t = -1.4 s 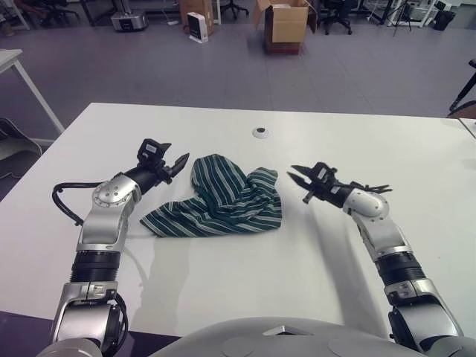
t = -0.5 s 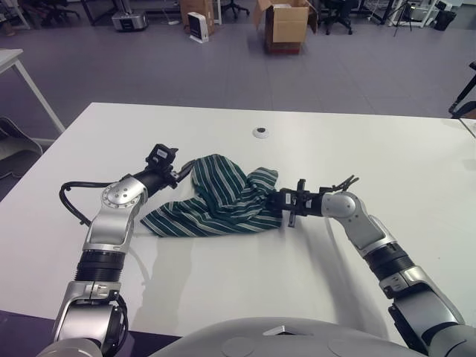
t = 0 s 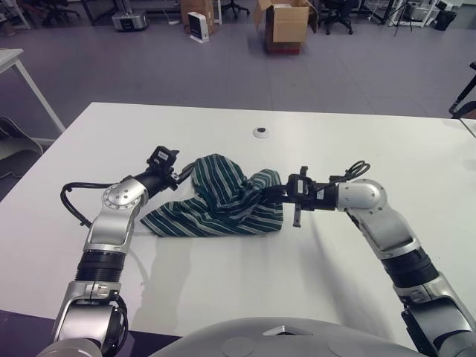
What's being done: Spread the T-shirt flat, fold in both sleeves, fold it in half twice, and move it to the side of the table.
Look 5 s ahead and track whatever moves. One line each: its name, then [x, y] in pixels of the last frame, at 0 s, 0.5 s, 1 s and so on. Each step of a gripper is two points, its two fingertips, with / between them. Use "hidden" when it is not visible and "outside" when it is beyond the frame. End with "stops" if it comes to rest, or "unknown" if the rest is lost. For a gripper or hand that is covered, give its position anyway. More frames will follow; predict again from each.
green striped T-shirt: [224, 201] [240, 203] [257, 206] [274, 208] [285, 244] [290, 259] [289, 254] [286, 232] [286, 228] [309, 227] [316, 226]
left gripper: [180, 151]/[196, 161] [183, 152]/[199, 164] [186, 154]/[201, 166] [189, 155]/[204, 168] [197, 153]/[212, 167] [201, 153]/[216, 167] [202, 155]/[217, 168] [204, 157]/[219, 170] [214, 162]/[228, 175] [242, 166]/[254, 176] [240, 160]/[252, 171]
right gripper: [261, 191]/[261, 197] [263, 187]/[261, 193] [265, 182]/[262, 190] [266, 178]/[262, 186] [283, 201]/[284, 223] [273, 219]/[274, 239] [263, 214]/[262, 220] [272, 165]/[271, 170] [257, 164]/[257, 172] [296, 241]/[300, 270] [260, 195]/[261, 208]

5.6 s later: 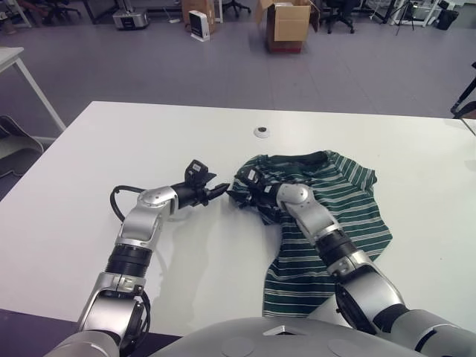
green striped T-shirt: [317, 226] [314, 224] [312, 223] [306, 219] [246, 213] [241, 212] [236, 211] [236, 206] [236, 202] [236, 203] [239, 204]
left gripper: [217, 175]/[231, 184] [226, 187]/[239, 198] [237, 185]/[245, 199] [226, 196]/[229, 202] [184, 178]/[186, 182] [195, 187]/[196, 192] [206, 195]/[207, 203] [216, 196]/[218, 203] [223, 194]/[224, 202] [228, 199]/[223, 211] [228, 199]/[223, 212]
right gripper: [232, 178]/[227, 192] [301, 150]/[292, 164] [306, 169]/[297, 183] [298, 182]/[291, 199] [276, 206]/[271, 228] [281, 217]/[278, 232] [285, 228]/[284, 236] [282, 203]/[283, 208] [268, 187]/[269, 192] [277, 205]/[276, 210] [281, 209]/[280, 213]

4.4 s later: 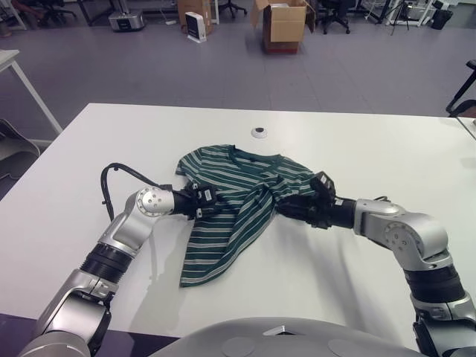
green striped T-shirt: [236, 202] [239, 204] [242, 205] [243, 205] [244, 206] [244, 206] [244, 206] [247, 210] [261, 229] [273, 238] [281, 232]
left gripper: [228, 199]/[223, 211] [228, 199]/[223, 212] [228, 199]/[223, 212] [228, 199]/[223, 212] [228, 199]/[223, 212] [228, 199]/[223, 212] [228, 199]/[223, 212] [227, 199]/[223, 213] [225, 203]/[224, 221] [217, 199]/[220, 218] [201, 184]/[210, 197]
right gripper: [276, 204]/[275, 209] [280, 208]/[279, 213] [284, 212]/[283, 216] [285, 214]/[285, 218] [285, 215]/[284, 219] [285, 216]/[284, 220] [283, 216]/[283, 227] [286, 224]/[283, 236] [319, 275]/[319, 284] [335, 280]/[336, 285] [328, 212]/[328, 217]

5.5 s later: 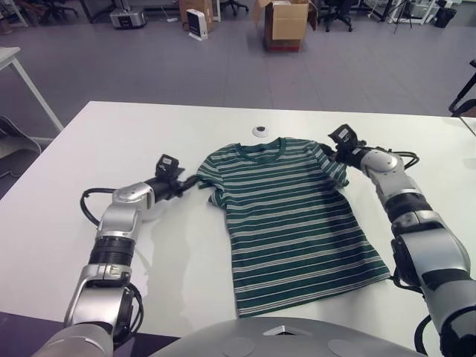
green striped T-shirt: [290, 225] [290, 225] [288, 225] [277, 226] [270, 232] [257, 227] stops
left gripper: [185, 169]/[199, 176] [193, 178]/[207, 185] [189, 176]/[201, 182] [179, 183]/[182, 186] [168, 182]/[172, 186] [158, 171]/[171, 178] [162, 181]/[168, 184] [173, 174]/[176, 176] [204, 165]/[205, 170] [217, 166]/[220, 173] [190, 153]/[202, 157]
right gripper: [321, 145]/[319, 149] [315, 151]/[306, 160] [304, 162]/[296, 172] [277, 202]/[274, 215] [283, 217]/[281, 222] [328, 165]/[319, 170] [326, 168]/[316, 172] [328, 167]/[318, 170] [331, 167]/[320, 169] [329, 168]/[320, 169] [319, 159]/[316, 162]

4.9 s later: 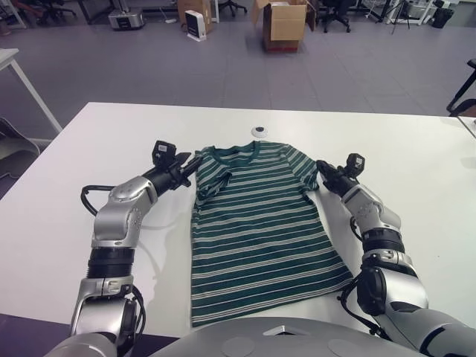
left gripper: [191, 152]/[204, 156] [184, 155]/[196, 159] [187, 156]/[199, 163] [187, 159]/[200, 165] [191, 162]/[203, 169] [194, 165]/[206, 173] [190, 189]/[195, 212] [189, 219]/[190, 250] [196, 249]/[195, 271] [202, 280]/[201, 292] [204, 291]/[202, 296]
right gripper: [319, 160]/[316, 163] [318, 157]/[315, 160] [315, 166]/[313, 170] [307, 167]/[306, 171] [296, 155]/[295, 159] [276, 155]/[276, 160] [298, 194]/[299, 214] [321, 226]/[323, 254] [327, 241]/[329, 261] [333, 257]/[334, 268] [338, 268]/[340, 274]

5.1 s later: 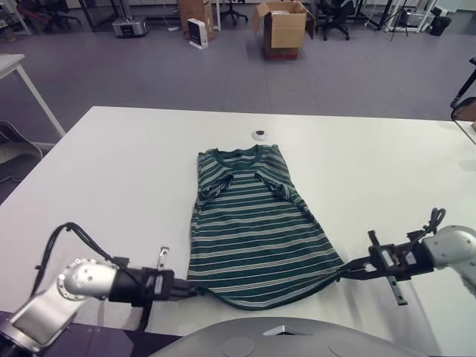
green striped T-shirt: [257, 232] [271, 228] [270, 204] [266, 203] [266, 205] [268, 209] [271, 213] [273, 217] [274, 218] [272, 217] [267, 220]
left gripper: [202, 287]/[201, 292] [206, 238]/[205, 246] [213, 168]/[213, 173] [209, 170]/[210, 175] [188, 156]/[197, 162] [191, 164]/[200, 176] [216, 194]/[218, 213] [240, 223]/[235, 250] [249, 239]/[243, 258] [245, 240]/[243, 245] [234, 218]/[234, 223]
right gripper: [339, 268]/[341, 274] [383, 227]/[384, 236] [331, 172]/[331, 176] [325, 155]/[320, 160] [285, 188]/[283, 201] [273, 218]/[275, 237] [293, 225]/[299, 245] [314, 231]/[323, 253] [322, 237]/[329, 252] [320, 236]/[322, 242] [311, 210]/[311, 218]

